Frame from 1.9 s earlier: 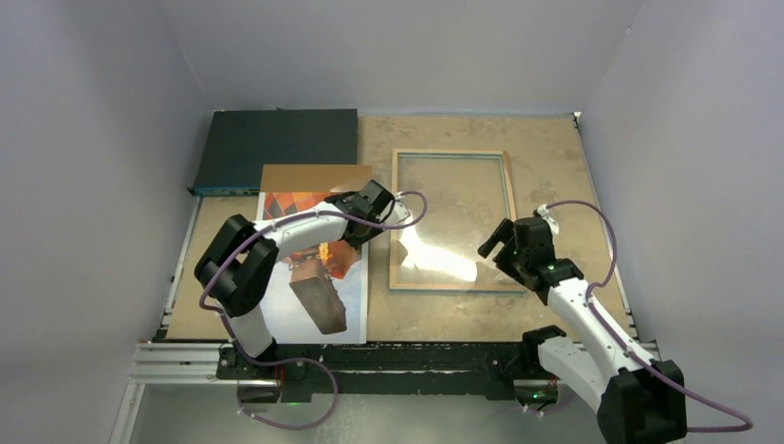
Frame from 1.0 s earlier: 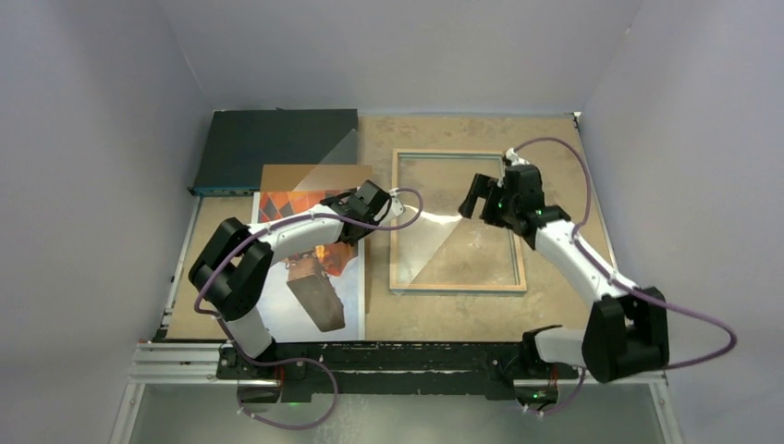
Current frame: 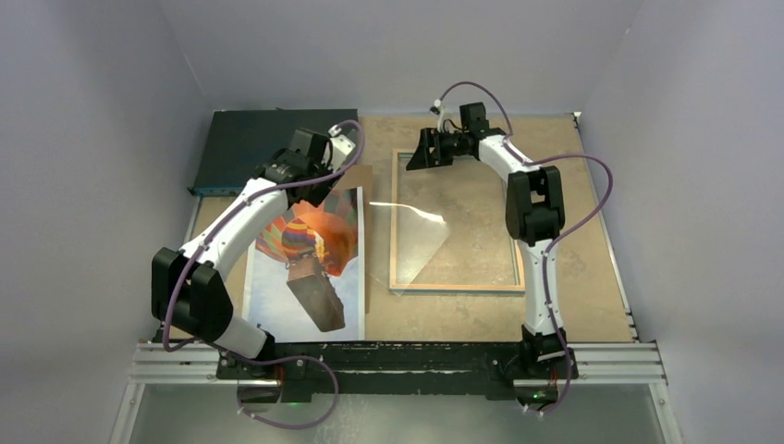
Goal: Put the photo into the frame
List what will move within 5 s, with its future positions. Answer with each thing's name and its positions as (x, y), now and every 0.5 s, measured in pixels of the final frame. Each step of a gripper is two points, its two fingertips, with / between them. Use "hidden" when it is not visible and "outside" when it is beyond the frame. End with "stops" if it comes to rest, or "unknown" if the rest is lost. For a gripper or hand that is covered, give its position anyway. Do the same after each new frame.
clear plastic sheet: (375, 211) (375, 211) (375, 211) (383, 210) (412, 212) (442, 214) (453, 218) stops
robot's left gripper: (301, 182)/(317, 194) (299, 182)/(313, 193) (298, 185)/(310, 194) (296, 187)/(308, 196) (296, 186)/(307, 194) (299, 187)/(309, 195) (301, 188)/(311, 196) (301, 188)/(311, 196) (303, 189)/(312, 196) (344, 208)/(352, 216) (369, 206)/(376, 212)
robot's right gripper: (408, 168)/(422, 166) (403, 172)/(413, 171) (404, 177)/(406, 177) (406, 179)/(406, 179) (448, 161)/(448, 161) (483, 186)/(483, 186) (496, 194)/(496, 194) (503, 198)/(503, 198) stops

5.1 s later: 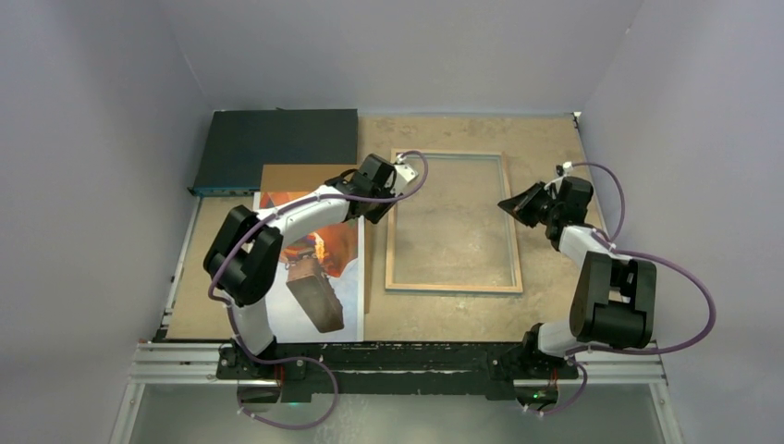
clear plastic sheet: (452, 221) (451, 221) (446, 209) (433, 191) (420, 174) (407, 162) (396, 176) (385, 191) (386, 194) (390, 200) (413, 212)
robot's left gripper: (373, 206)/(380, 213) (379, 214)/(383, 218) (374, 194)/(388, 206) (362, 149)/(385, 170) (380, 187)/(390, 227) (368, 182)/(379, 212) (375, 179)/(378, 186) (372, 195)/(373, 196) (377, 214)/(377, 215) (381, 213)/(375, 236) (372, 217)/(368, 254)
robot's right gripper: (499, 203)/(499, 203) (497, 201)/(497, 201) (496, 178)/(496, 178) (478, 151)/(478, 151) (468, 114)/(468, 114) (462, 115)/(462, 115) (454, 126)/(454, 126) (446, 144)/(447, 153) (441, 176)/(442, 179) (431, 176)/(431, 176) (456, 199)/(456, 199)

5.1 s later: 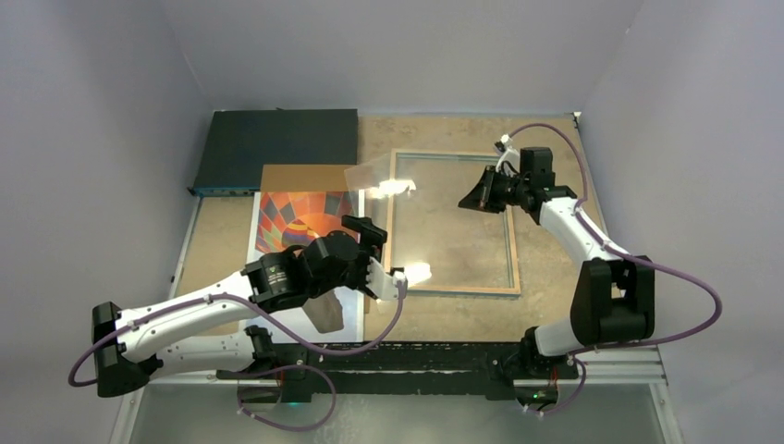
clear plastic sheet: (420, 216) (441, 220) (450, 221) (448, 221) (445, 223) stops
robot's left gripper: (370, 219)/(366, 256) (351, 179)/(363, 213) (364, 182)/(382, 204) (372, 179)/(386, 191) (377, 194)/(384, 199) (381, 196)/(385, 198) stops
robot's right gripper: (461, 203)/(461, 203) (480, 199)/(480, 199) (493, 201)/(493, 201) (491, 203)/(491, 203) (485, 208)/(485, 208) (486, 208)/(486, 208) (480, 199)/(480, 199) stops

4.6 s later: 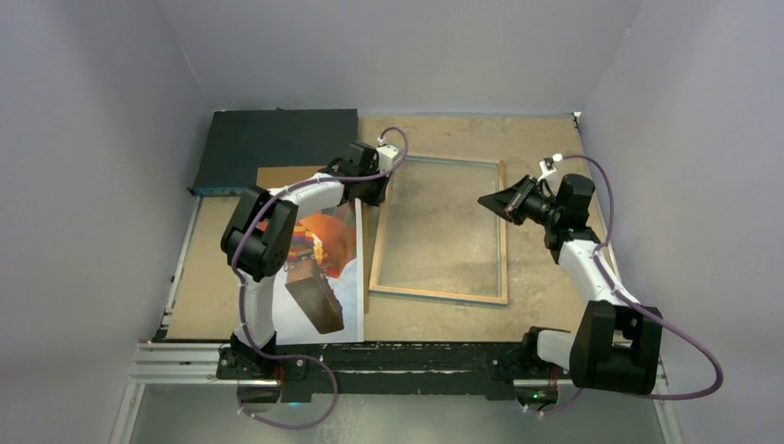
robot's right gripper: (479, 199)/(479, 199) (480, 196)/(480, 196) (479, 193)/(479, 193) (478, 200)/(478, 200) (474, 200)/(474, 200) (473, 200)/(473, 200) (472, 208)/(472, 208) (475, 213)/(475, 213) (477, 219)/(477, 219) stops

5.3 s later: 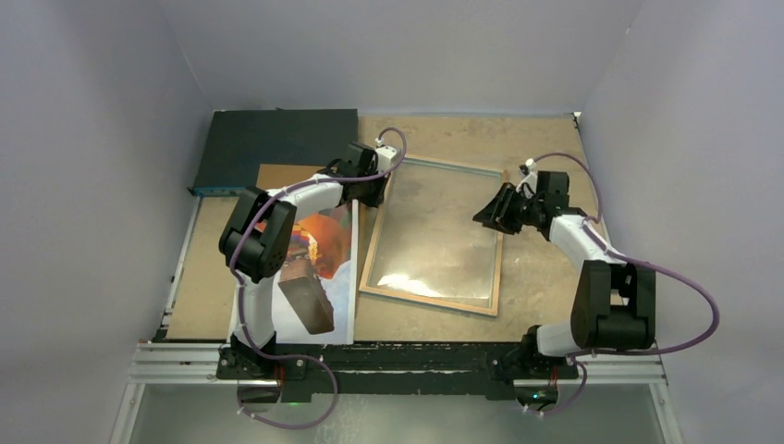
robot's right gripper: (474, 218)/(482, 223) (463, 218)/(481, 226) (465, 221)/(490, 228) (466, 223)/(494, 231) (469, 224)/(497, 232) (471, 216)/(499, 224) (470, 219)/(497, 227) (466, 224)/(493, 231) (465, 225)/(494, 232) (481, 193)/(510, 206) (478, 188)/(504, 203)

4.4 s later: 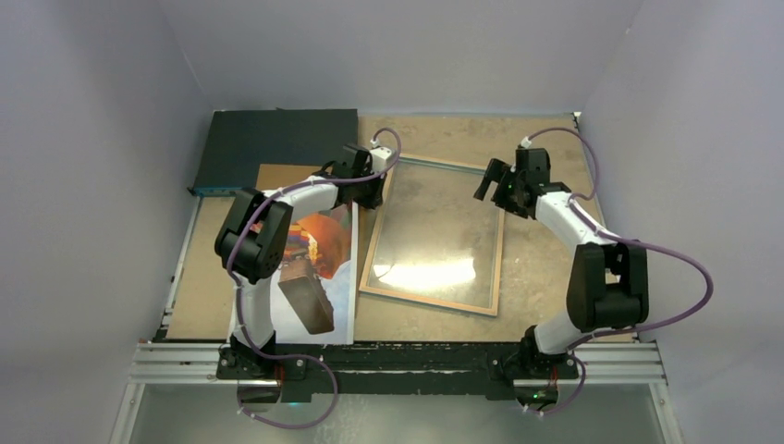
hot-air balloon photo: (298, 266) (298, 266) (298, 266) (298, 266) (298, 266) (298, 266) (298, 266) (321, 241) (363, 196) (380, 168) (389, 156)
robot's left gripper: (381, 203)/(382, 203) (381, 204)/(382, 205) (383, 202)/(384, 203) (295, 145)/(319, 153) (232, 193)/(250, 195) (237, 203)/(251, 204) (238, 202)/(251, 204) (266, 179)/(290, 187) (359, 155)/(389, 182) (374, 160)/(405, 187) (382, 165)/(389, 170)
robot's right gripper: (477, 195)/(506, 208) (478, 191)/(504, 206) (481, 175)/(506, 191) (391, 166)/(417, 169) (352, 198)/(371, 196) (348, 199)/(363, 197) (347, 202)/(352, 201) (347, 179)/(347, 179) (407, 117)/(407, 117) (418, 112)/(418, 112) (429, 98)/(429, 98)

